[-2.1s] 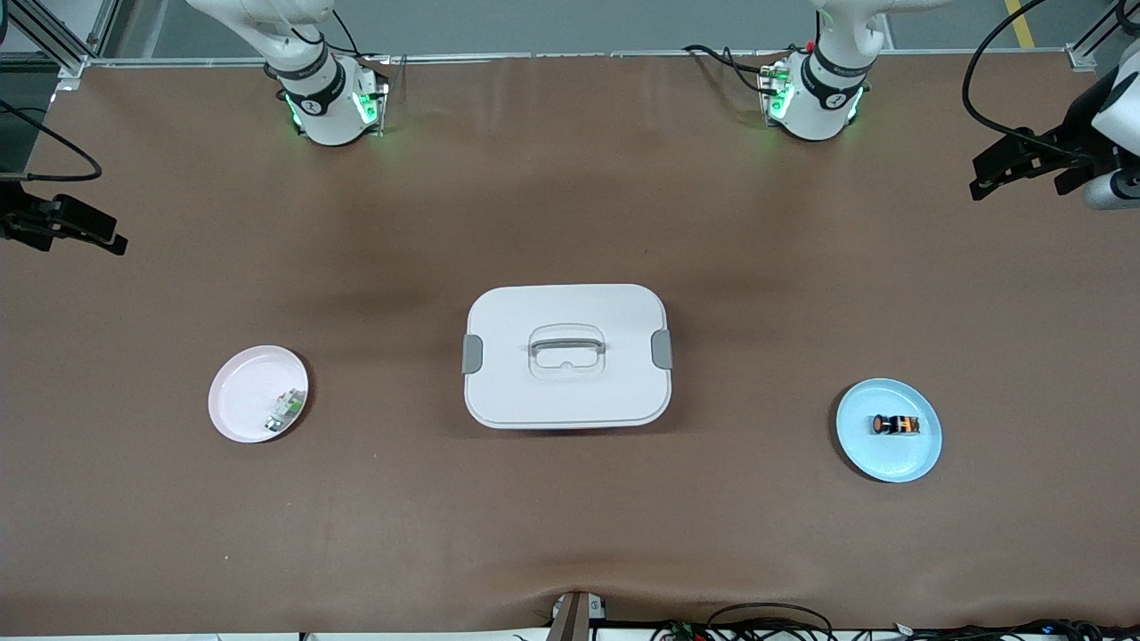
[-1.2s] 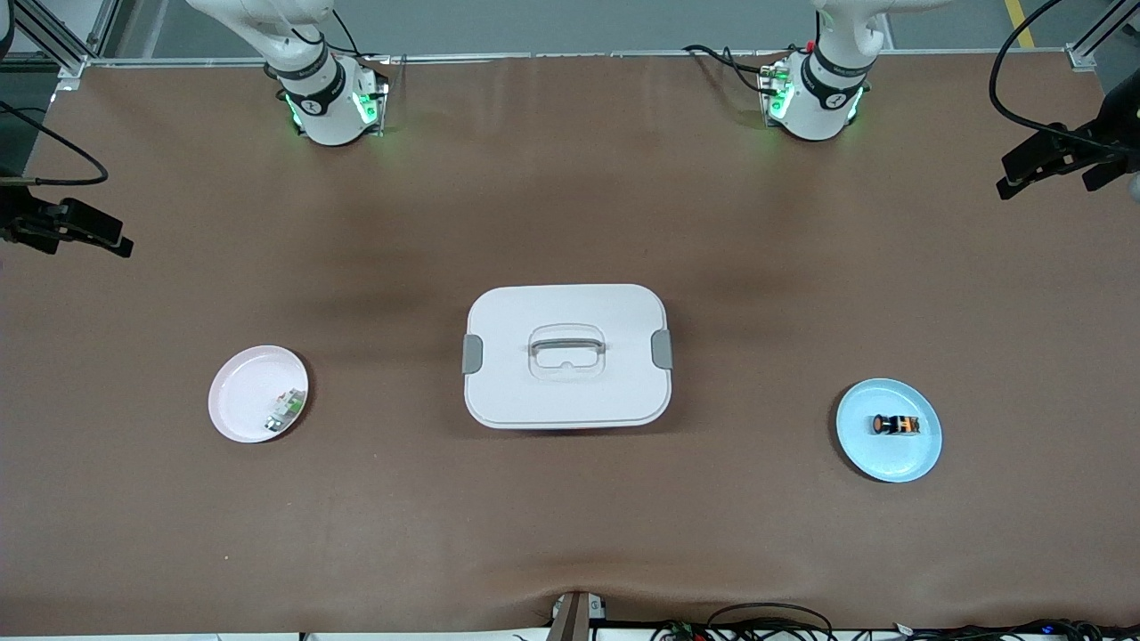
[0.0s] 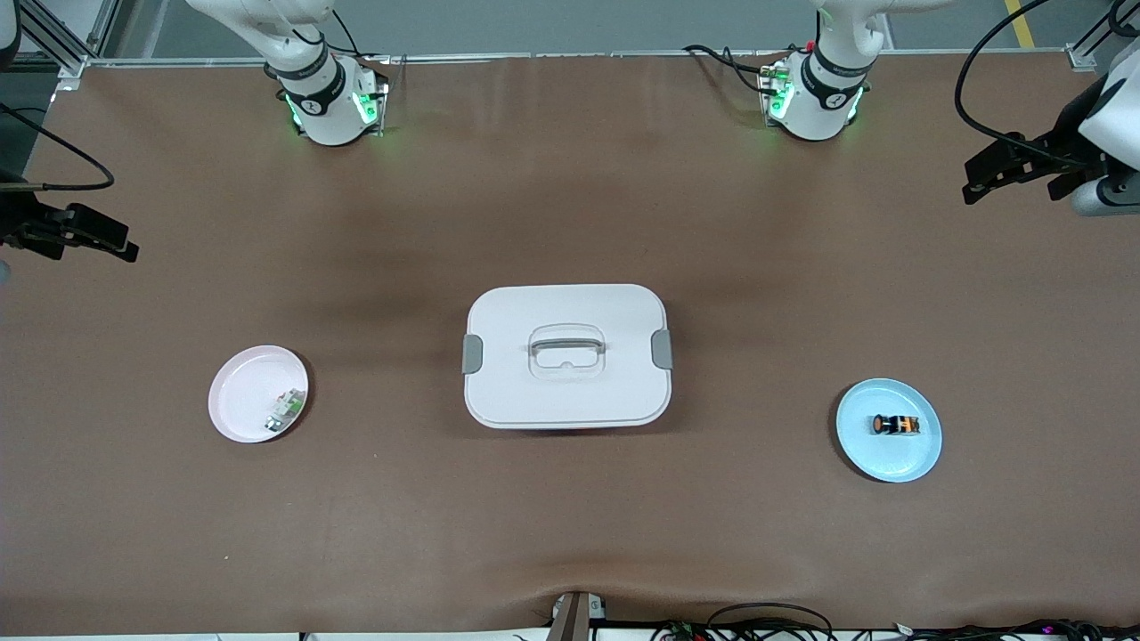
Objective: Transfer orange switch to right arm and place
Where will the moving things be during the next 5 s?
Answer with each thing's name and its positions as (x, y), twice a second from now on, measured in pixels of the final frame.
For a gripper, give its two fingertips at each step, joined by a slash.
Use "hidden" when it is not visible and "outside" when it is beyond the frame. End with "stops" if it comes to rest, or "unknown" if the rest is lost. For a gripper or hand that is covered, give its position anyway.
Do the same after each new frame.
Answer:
robot's left gripper: (968, 198)/(1046, 194) (953, 202)/(1030, 200) (899, 231)/(973, 235) (891, 236)/(965, 241) (897, 212)/(972, 217) (854, 195)/(922, 203) (865, 246)/(935, 249) (881, 327)/(944, 324) (891, 403)/(943, 400) (885, 422)/(935, 419) (876, 430)/(925, 427)

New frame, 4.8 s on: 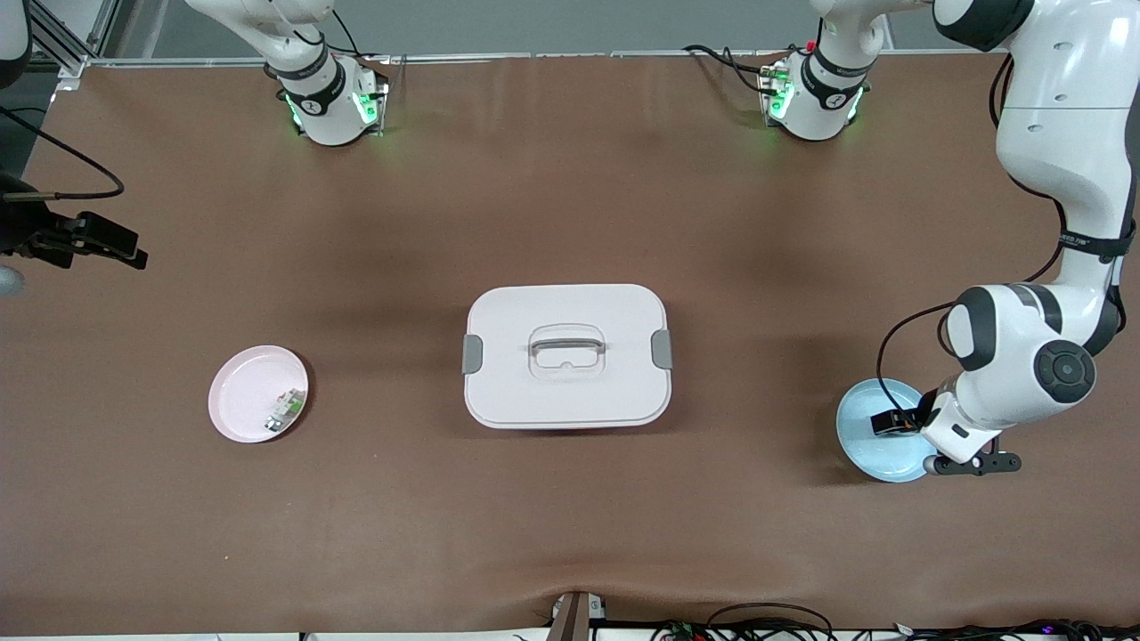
orange and black switch: (896, 424) (896, 424) (896, 424) (896, 424) (896, 425) (899, 426) (883, 395) (817, 340) (732, 291) (678, 256) (625, 220)
robot's left gripper: (879, 430)/(928, 427) (876, 429)/(925, 427) (876, 425)/(925, 426) (872, 423)/(921, 424) (879, 428)/(915, 429) (886, 434)/(922, 432) (867, 399)/(901, 390) (800, 342)/(833, 320) (716, 294)/(748, 266) (647, 246)/(676, 212) (609, 239)/(634, 201)
robot's right gripper: (74, 261)/(142, 262) (73, 262)/(142, 262) (105, 273)/(172, 271) (99, 276)/(167, 274) (140, 286)/(206, 279) (231, 272)/(286, 268) (356, 249)/(408, 250) (432, 237)/(478, 243) (483, 236)/(521, 244) (521, 227)/(559, 231) (545, 207)/(587, 206)

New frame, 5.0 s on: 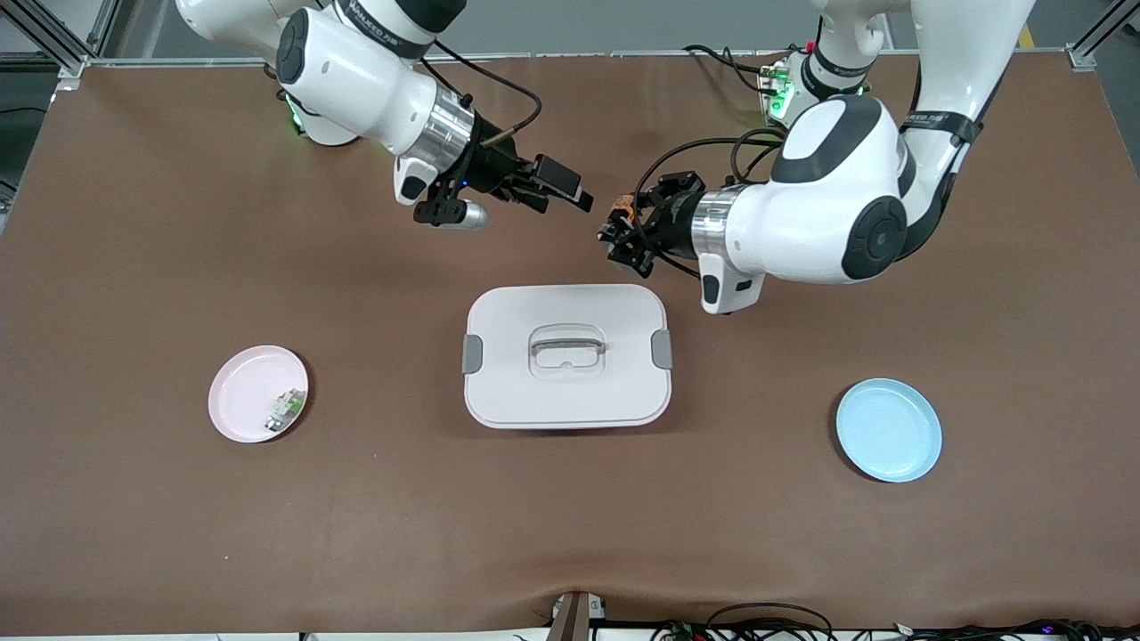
orange and black switch: (620, 217) (601, 216) (583, 216) (579, 214) (575, 212) (575, 212) (573, 213) (560, 220) (475, 230) (371, 261) (283, 307)
robot's left gripper: (606, 239)/(632, 201) (587, 235)/(611, 196) (569, 232)/(593, 193) (568, 232)/(591, 192) (566, 231)/(589, 190) (566, 233)/(588, 193) (563, 235)/(587, 193) (561, 246)/(590, 191) (574, 259)/(603, 203) (621, 294)/(643, 235) (664, 325)/(693, 275)
robot's right gripper: (547, 206)/(589, 205) (561, 196)/(601, 197) (562, 195)/(602, 199) (566, 196)/(603, 200) (583, 200)/(604, 202) (584, 202)/(601, 205) (583, 204)/(600, 206) (578, 205)/(595, 208) (496, 206)/(516, 206) (333, 246)/(357, 236) (253, 295)/(277, 279)

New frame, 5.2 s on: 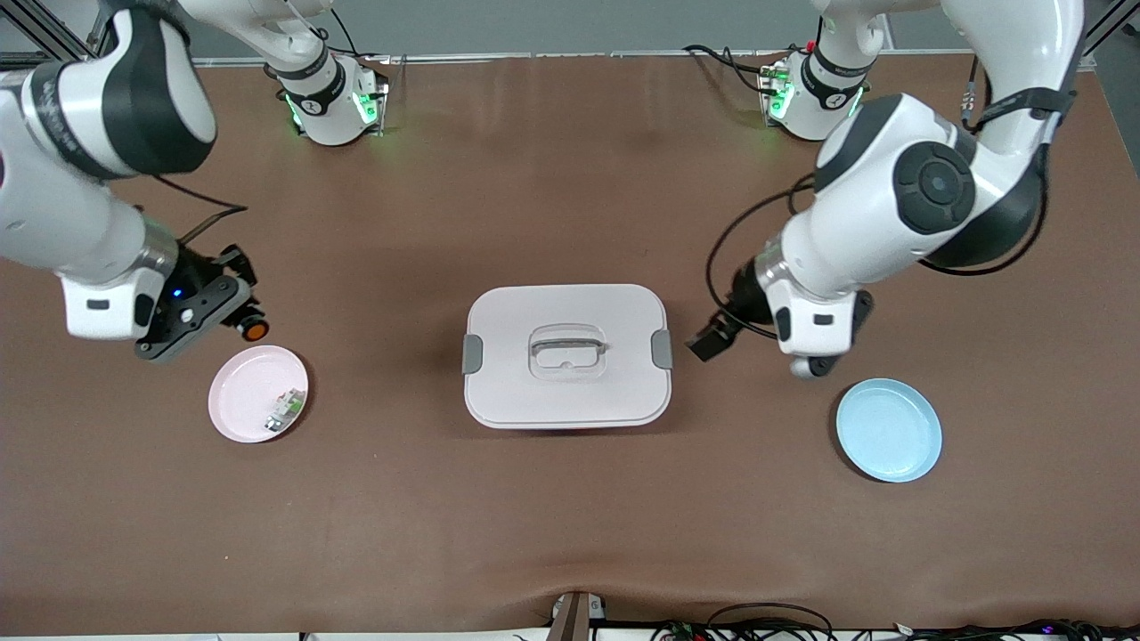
orange and black switch: (249, 324) (202, 378) (199, 408) (218, 397) (233, 386) (239, 386) (244, 386) (249, 389) stops
robot's left gripper: (693, 344)/(729, 300) (802, 372)/(849, 339) (864, 347)/(925, 334) (964, 312)/(1037, 303) (954, 270)/(1034, 262) (973, 213)/(1052, 201) (977, 208)/(1055, 195) (975, 208)/(1053, 195) (995, 208)/(1073, 195) (994, 200)/(1073, 188) (983, 199)/(1061, 188)
robot's right gripper: (230, 319)/(252, 300) (175, 391)/(191, 368) (178, 421)/(188, 398) (200, 406)/(207, 385) (215, 396)/(221, 375) (218, 398)/(224, 377) (227, 397)/(233, 376) (230, 399)/(236, 379) (235, 400)/(240, 380) (231, 407)/(239, 378) (210, 426)/(224, 387)

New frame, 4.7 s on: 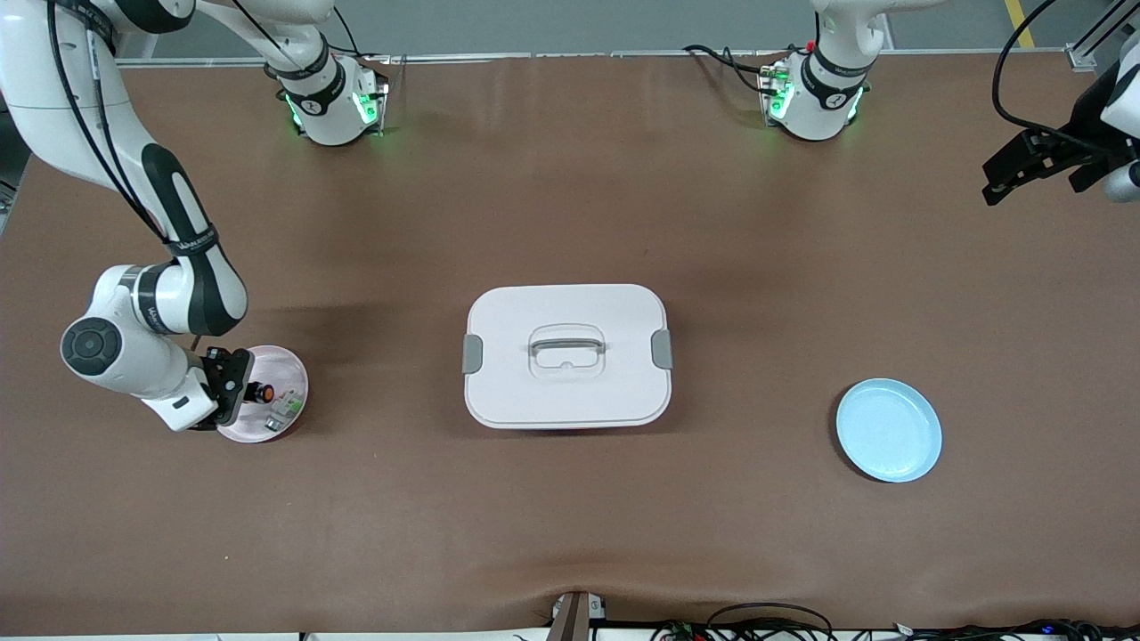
robot's left gripper: (990, 199)/(1069, 187) (981, 198)/(1058, 188) (972, 198)/(1050, 188) (962, 196)/(1040, 188) (953, 193)/(1032, 186) (962, 194)/(1041, 185) (989, 192)/(1067, 181) (1000, 180)/(1079, 167) (1002, 168)/(1082, 154) (994, 167)/(1074, 154) (993, 165)/(1072, 152)
robot's right gripper: (225, 414)/(235, 380) (192, 439)/(210, 394) (157, 454)/(175, 401) (129, 458)/(152, 401) (105, 461)/(140, 403) (81, 460)/(139, 412) (79, 444)/(145, 430) (76, 435)/(140, 429) (68, 371)/(135, 365) (88, 299)/(155, 297) (66, 281)/(135, 281)

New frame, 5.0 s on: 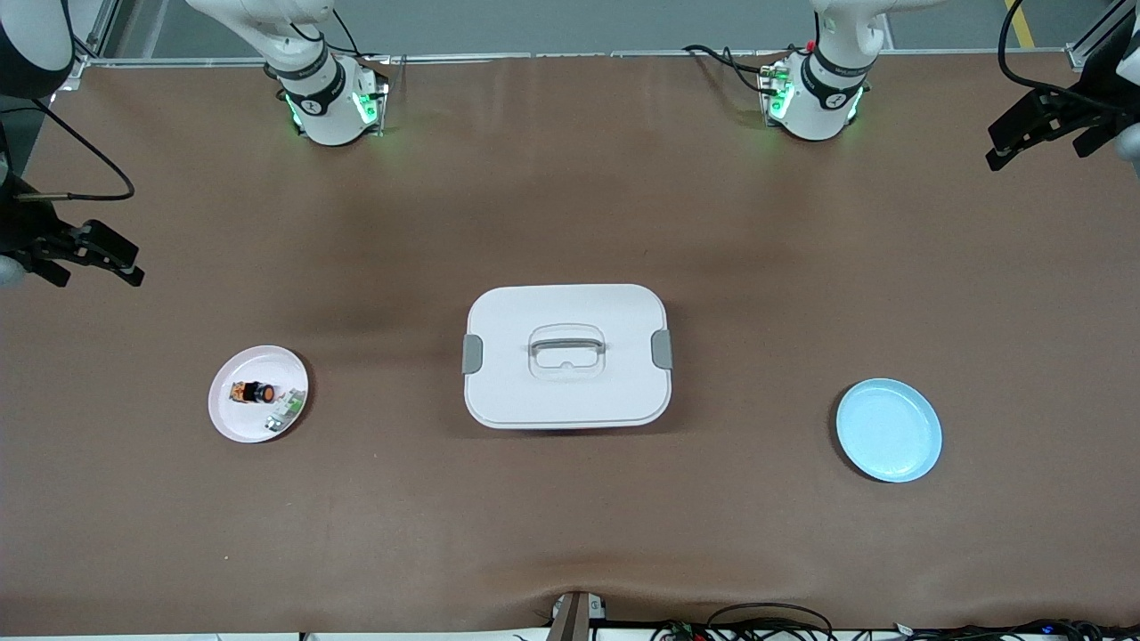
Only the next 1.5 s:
robot's left gripper: (993, 165)/(1072, 152) (990, 159)/(1070, 147) (988, 156)/(1067, 144) (989, 140)/(1072, 131)
robot's right gripper: (68, 281)/(136, 280) (36, 269)/(108, 269) (39, 263)/(110, 263) (24, 255)/(95, 257)

